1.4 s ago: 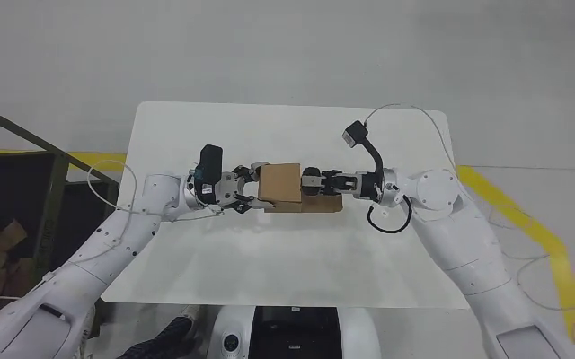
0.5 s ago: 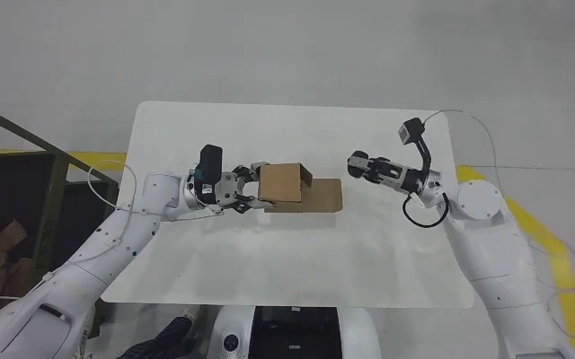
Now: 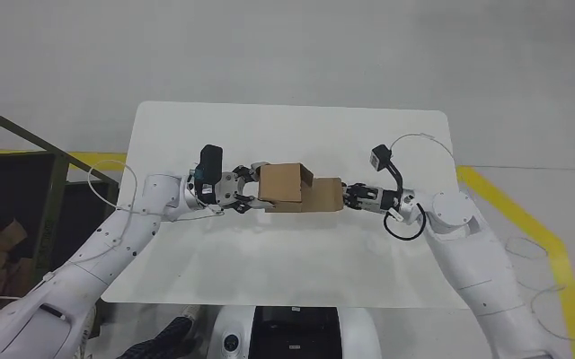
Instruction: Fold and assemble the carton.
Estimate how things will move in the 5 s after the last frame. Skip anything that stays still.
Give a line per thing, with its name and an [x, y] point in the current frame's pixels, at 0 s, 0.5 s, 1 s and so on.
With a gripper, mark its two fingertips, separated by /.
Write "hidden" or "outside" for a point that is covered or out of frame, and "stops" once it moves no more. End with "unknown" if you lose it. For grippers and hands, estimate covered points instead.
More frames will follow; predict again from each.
robot's right gripper: [327, 190]/[327, 190] [318, 183]/[318, 184] [319, 179]/[319, 180] [310, 180]/[310, 180] [315, 180]/[315, 180] [313, 181]/[313, 184] [310, 183]/[310, 186] [308, 183]/[310, 186] [307, 178]/[308, 180] [300, 177]/[302, 179] [295, 176]/[297, 177]

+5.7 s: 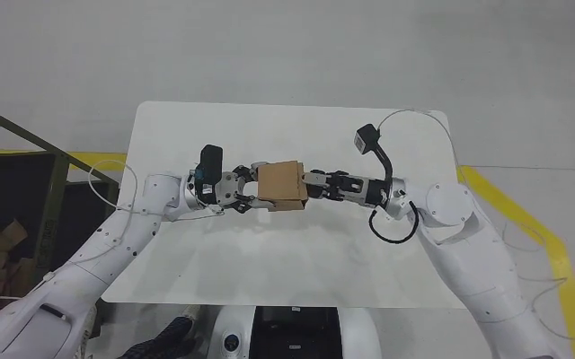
brown cardboard carton: [282, 186] [282, 186] [281, 186] [281, 187] [280, 187] [280, 186] [280, 186] [280, 187] [281, 190] [283, 197] [282, 202]
robot's left gripper: [274, 168]/[275, 205] [274, 168]/[275, 205] [274, 168]/[275, 205] [274, 168]/[275, 205] [274, 168]/[275, 205] [274, 168]/[275, 205] [274, 168]/[275, 205] [274, 168]/[275, 205] [273, 168]/[277, 203] [277, 186]/[280, 217] [271, 179]/[275, 227]
robot's right gripper: [303, 176]/[305, 181] [301, 186]/[302, 186] [296, 185]/[296, 185] [306, 187]/[306, 187] [301, 192]/[301, 192] [296, 188]/[296, 188] [331, 176]/[331, 176] [341, 180]/[340, 180] [343, 178]/[343, 178] [347, 179]/[347, 179] [346, 181]/[346, 181]

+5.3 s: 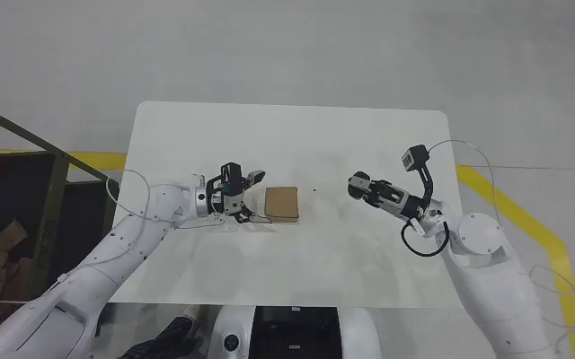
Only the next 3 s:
robot's left gripper: [264, 173]/[270, 224] [239, 152]/[252, 204] [210, 124]/[229, 170] [176, 104]/[203, 144] [167, 101]/[196, 141] stops
robot's right gripper: [348, 179]/[348, 179] [377, 159]/[377, 160] [432, 135]/[432, 135] [465, 115]/[465, 115] [473, 97]/[481, 109] [474, 98]/[485, 115] [474, 98]/[485, 115]

